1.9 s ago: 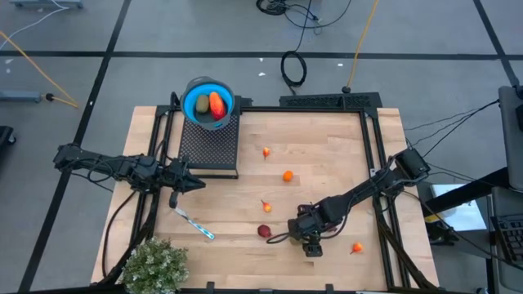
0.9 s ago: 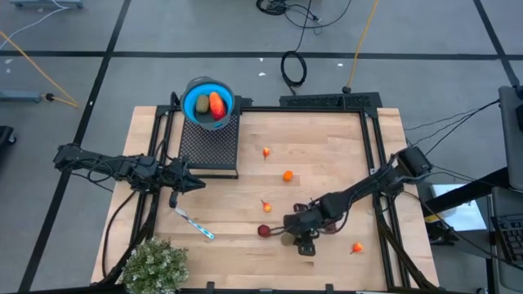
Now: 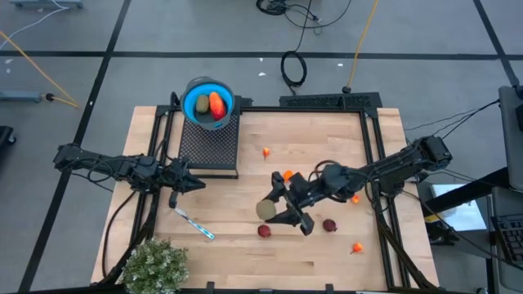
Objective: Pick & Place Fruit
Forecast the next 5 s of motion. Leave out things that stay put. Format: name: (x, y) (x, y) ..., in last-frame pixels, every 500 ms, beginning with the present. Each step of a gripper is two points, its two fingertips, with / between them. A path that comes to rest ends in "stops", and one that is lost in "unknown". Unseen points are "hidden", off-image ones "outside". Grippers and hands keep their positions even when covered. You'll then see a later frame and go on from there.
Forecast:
brown kiwi: (266, 209) (306, 219) (304, 212) (263, 160) (268, 144) (266, 138) (264, 133) stops
robot's left gripper: (206, 187)/(206, 188) (206, 187)/(206, 188) (206, 187)/(206, 187) (206, 186)/(206, 187) (207, 182)/(207, 183) (205, 159)/(204, 160) (208, 150)/(208, 150) (230, 143)/(231, 148) (248, 138)/(252, 150) (263, 127)/(269, 140) (266, 130)/(271, 139)
robot's right gripper: (265, 220)/(258, 207) (305, 230)/(292, 214) (302, 228)/(289, 212) (256, 164)/(260, 156) (263, 146)/(272, 135) (265, 135)/(270, 125) stops

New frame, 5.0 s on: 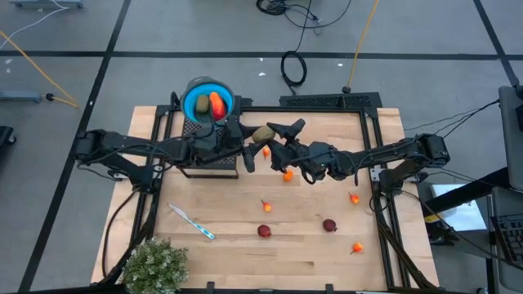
brown kiwi: (263, 134) (260, 131) (230, 106) (205, 103) (202, 103) (204, 103) (206, 104) (207, 107) (207, 108) stops
robot's left gripper: (266, 130)/(271, 139) (261, 124)/(267, 134) (229, 101)/(237, 109) (206, 99)/(215, 106) (203, 101)/(212, 107) (206, 103)/(215, 108) (208, 105)/(217, 109) (206, 106)/(216, 108) (205, 108)/(215, 109) (207, 109)/(216, 112) (207, 109)/(217, 113)
robot's right gripper: (262, 135)/(267, 124) (271, 133)/(278, 120) (275, 139)/(284, 128) (266, 155)/(270, 151) (263, 183)/(263, 182) (292, 179)/(292, 179) (326, 174)/(326, 174) (334, 174)/(334, 174) stops

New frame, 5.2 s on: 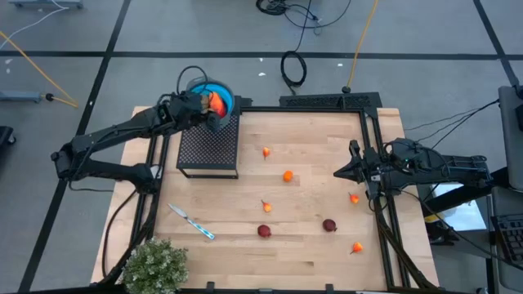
robot's left gripper: (203, 106)/(216, 111) (207, 95)/(217, 100) (218, 109)/(219, 111) (209, 123)/(209, 123) (209, 139)/(209, 139) (207, 153)/(207, 153) (206, 170)/(206, 170) (206, 180)/(206, 180) (200, 172)/(200, 173) stops
robot's right gripper: (333, 175)/(333, 175) (333, 175)/(333, 175) (330, 177)/(330, 176) (321, 180)/(321, 180) (315, 190)/(315, 190) (310, 206)/(310, 206) (308, 228)/(308, 228) (329, 231)/(329, 231) (342, 226)/(342, 225) (338, 227)/(342, 218) (337, 226)/(346, 213)

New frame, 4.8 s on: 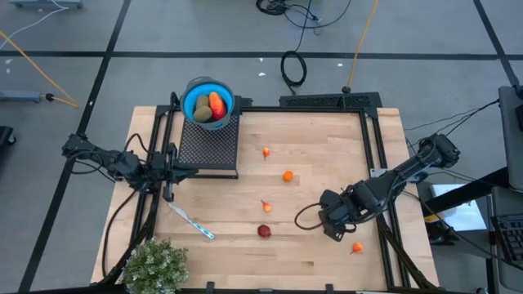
dark red plum: hidden hidden hidden hidden hidden hidden hidden (307, 214) (305, 207) (292, 192) (287, 188)
robot's right gripper: (335, 224)/(343, 211) (333, 230)/(341, 218) (329, 231)/(336, 219) (328, 231)/(336, 220) (328, 231)/(334, 222) (311, 237)/(314, 230) (297, 226)/(290, 217) (306, 224)/(299, 209) (310, 224)/(303, 209) (288, 199)/(286, 191) (283, 193)/(286, 185)

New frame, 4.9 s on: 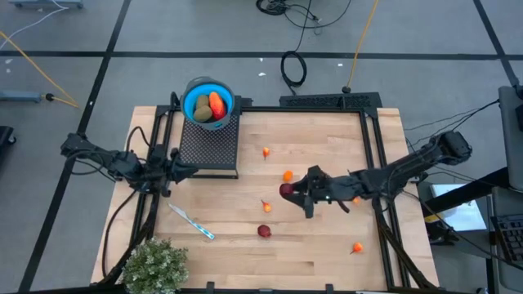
dark red plum: (287, 190) (286, 178) (283, 172) (283, 171) (284, 178) (284, 179) (284, 178) (284, 176) (283, 173) (279, 163) (272, 146)
robot's left gripper: (200, 170)/(200, 170) (214, 167)/(212, 172) (232, 166)/(232, 176) (254, 168)/(256, 179) (276, 168)/(279, 176) (287, 173)/(290, 182) (287, 175)/(290, 181) (287, 176)/(290, 181) (287, 174)/(289, 179) (284, 161)/(286, 166) (276, 145)/(280, 151)
robot's right gripper: (282, 195)/(285, 188) (282, 184)/(284, 174) (278, 178)/(280, 165) (278, 176)/(281, 163) (279, 183)/(281, 170) (279, 184)/(281, 172) (279, 184)/(281, 171) (279, 183)/(282, 170) (285, 184)/(289, 167) (304, 179)/(307, 166) (326, 196)/(326, 195)

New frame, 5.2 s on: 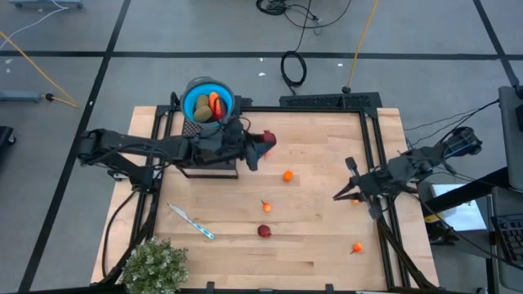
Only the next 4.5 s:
dark red plum: (268, 140) (257, 126) (246, 108) (221, 92) (208, 100) (201, 103) (197, 102) stops
robot's left gripper: (270, 136)/(275, 142) (259, 119)/(265, 129) (247, 103)/(255, 111) (220, 91)/(229, 96) (201, 100)/(211, 102) (196, 98)/(206, 103) (195, 95)/(202, 102) (194, 98)/(200, 106) stops
robot's right gripper: (334, 199)/(334, 198) (344, 194)/(344, 194) (356, 187)/(356, 187) (354, 179)/(354, 179) (353, 176)/(353, 176) stops

